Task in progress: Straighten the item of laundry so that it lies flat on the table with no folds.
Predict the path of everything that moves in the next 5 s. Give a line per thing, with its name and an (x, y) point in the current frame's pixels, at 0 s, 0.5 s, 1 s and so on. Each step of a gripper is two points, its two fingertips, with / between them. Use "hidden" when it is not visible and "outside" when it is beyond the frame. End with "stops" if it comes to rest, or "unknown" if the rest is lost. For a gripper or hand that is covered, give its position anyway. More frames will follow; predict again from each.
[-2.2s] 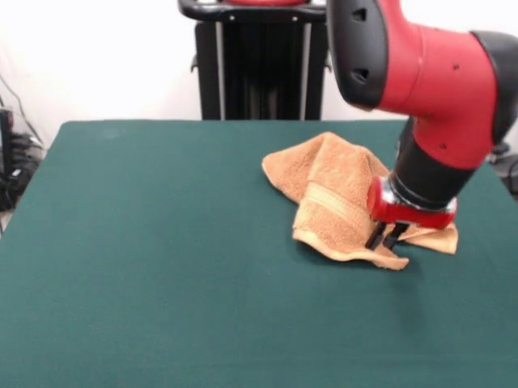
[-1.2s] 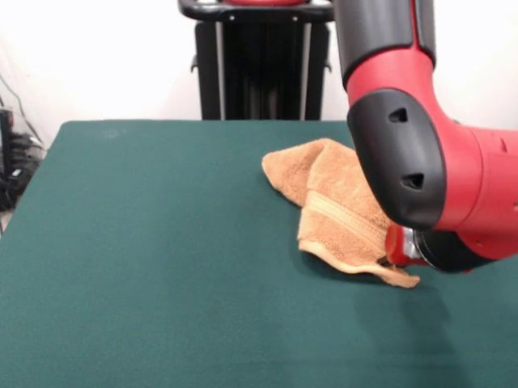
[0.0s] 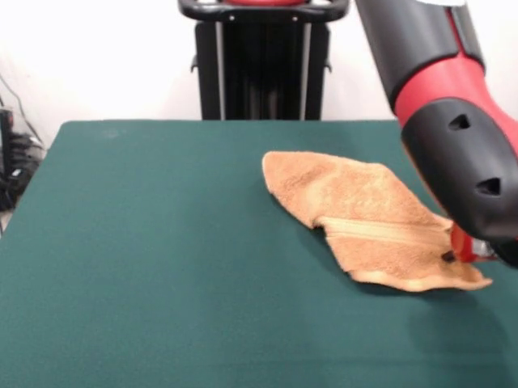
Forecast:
orange towel: (375, 222) (387, 227) (398, 234) (406, 241) stops
gripper: (459, 266)/(459, 266) (494, 252)/(494, 252) outside outside outside outside outside outside (478, 131)/(445, 117) (426, 144)/(395, 130) (431, 174)/(400, 163)

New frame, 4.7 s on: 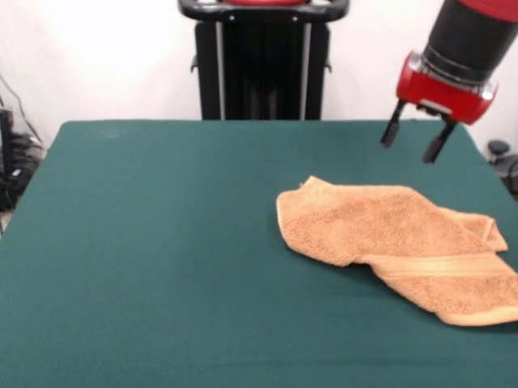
gripper: (422, 159)/(391, 146) (436, 177)/(406, 167) (442, 181)/(413, 171) (444, 198)/(415, 188) (439, 222)/(411, 213) (442, 225)/(416, 213) (448, 223)/(421, 211) (455, 210)/(428, 197) (480, 194)/(453, 181) (495, 192)/(467, 179) (501, 207)/(471, 194)

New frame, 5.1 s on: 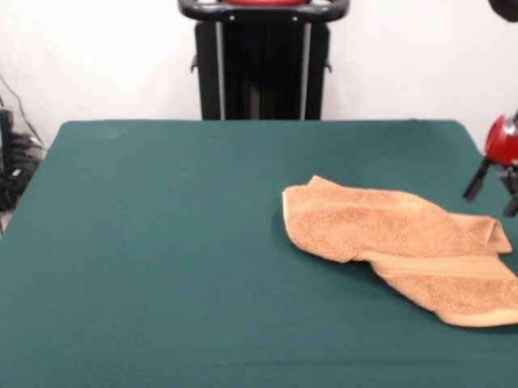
orange towel: (412, 246) (412, 246) (411, 246) (411, 247) (412, 247) (412, 247) (410, 241) (409, 236) stops
gripper: (504, 213)/(474, 200) (514, 247)/(481, 235) (493, 267)/(463, 255) (495, 268)/(466, 257) (483, 265)/(483, 265) (482, 264)/(482, 264) (476, 242)/(476, 242) (456, 191)/(456, 191) (448, 172)/(448, 172) (437, 157)/(437, 157) (430, 150)/(430, 150)

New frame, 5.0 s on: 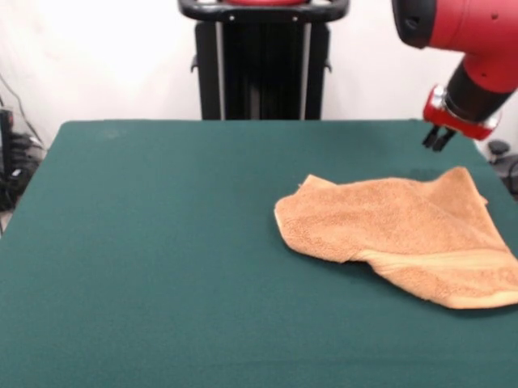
gripper: (430, 150)/(430, 150) (440, 176)/(440, 176) (440, 175)/(440, 175) (442, 173)/(442, 173) (446, 159)/(446, 159) (460, 158)/(460, 158) (482, 171)/(482, 171) (485, 186)/(485, 186) (456, 199)/(456, 199) (446, 203)/(446, 203) (449, 204)/(449, 204)

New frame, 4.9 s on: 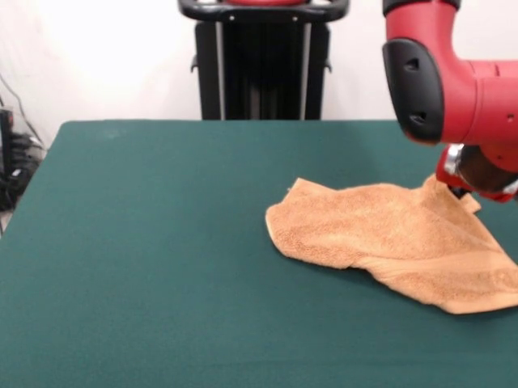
gripper: (448, 203)/(448, 203) (450, 209)/(450, 209) (450, 209)/(449, 209) (451, 210)/(447, 209) (451, 210)/(447, 209) (451, 209)/(448, 208) (451, 209)/(447, 207) (448, 211)/(448, 211) (449, 212)/(449, 212) (449, 211)/(449, 211) (471, 150)/(471, 150)

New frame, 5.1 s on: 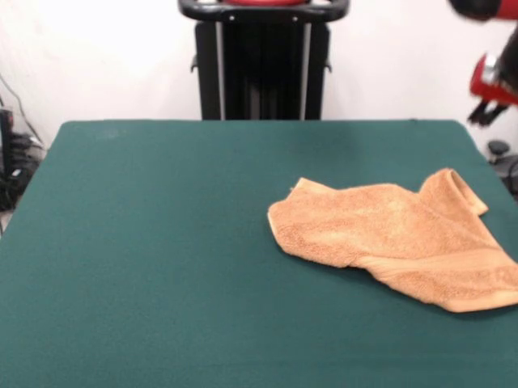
gripper: (478, 132)/(478, 132) (504, 95)/(504, 95) (510, 146)/(510, 146) (516, 187)/(483, 179) (500, 188)/(470, 181) (482, 214)/(454, 206) (483, 224)/(455, 216) (483, 225)/(456, 216) (474, 223)/(474, 223) stops

